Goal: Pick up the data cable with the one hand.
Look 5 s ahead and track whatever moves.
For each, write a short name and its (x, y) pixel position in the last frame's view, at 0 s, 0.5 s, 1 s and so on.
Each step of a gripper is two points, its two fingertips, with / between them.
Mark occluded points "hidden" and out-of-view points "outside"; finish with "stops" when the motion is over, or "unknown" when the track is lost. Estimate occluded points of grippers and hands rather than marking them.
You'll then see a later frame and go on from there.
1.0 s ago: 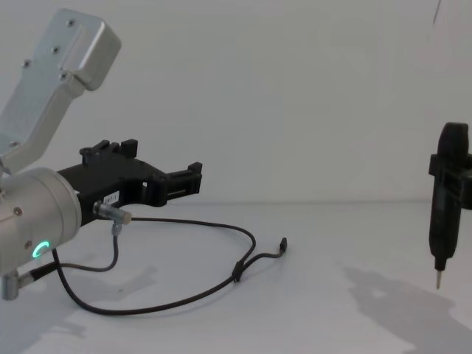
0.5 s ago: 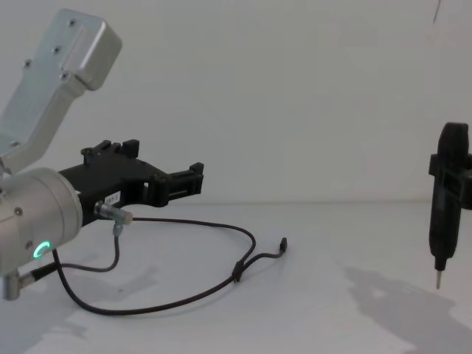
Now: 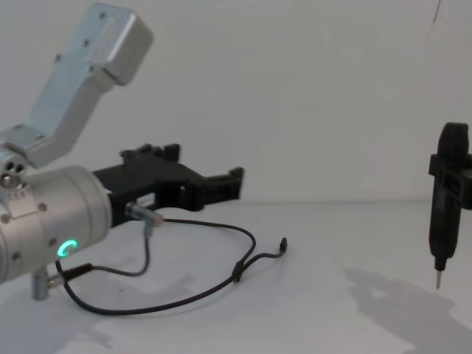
black data cable: (170, 269) (170, 269) (170, 269) (170, 269) (170, 269) (173, 271) (176, 273) (178, 273) (181, 271) (194, 261) (212, 255)
left gripper: (173, 154)/(237, 182) (235, 199)/(301, 228) (257, 232)/(328, 261) (248, 224)/(319, 249) (242, 238)/(313, 263) (253, 250)/(300, 267) (263, 262)/(287, 271) (270, 268)/(279, 273) (275, 259)/(282, 263) (294, 221)/(299, 224) (302, 198)/(307, 202)

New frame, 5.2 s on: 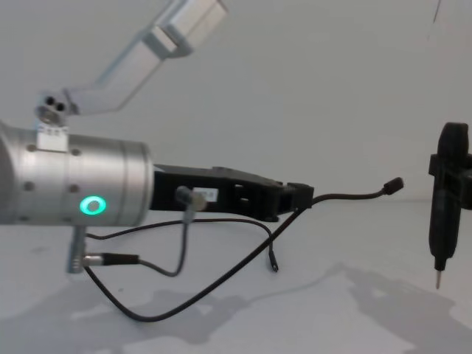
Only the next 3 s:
black data cable: (221, 253) (214, 259) (209, 267) stops
black test pen: (447, 198) (444, 153) (442, 105) (441, 114) (436, 118) (428, 119) (423, 122)
left gripper: (302, 194)/(308, 198) (277, 207)/(281, 212) (264, 219)/(268, 223) (260, 222)/(264, 227) stops
right gripper: (433, 164)/(465, 190) (431, 121)/(459, 140) (432, 71)/(454, 86) (433, 77)/(450, 88) (429, 80)/(444, 89) (421, 82)/(435, 90) (415, 86)/(429, 93)

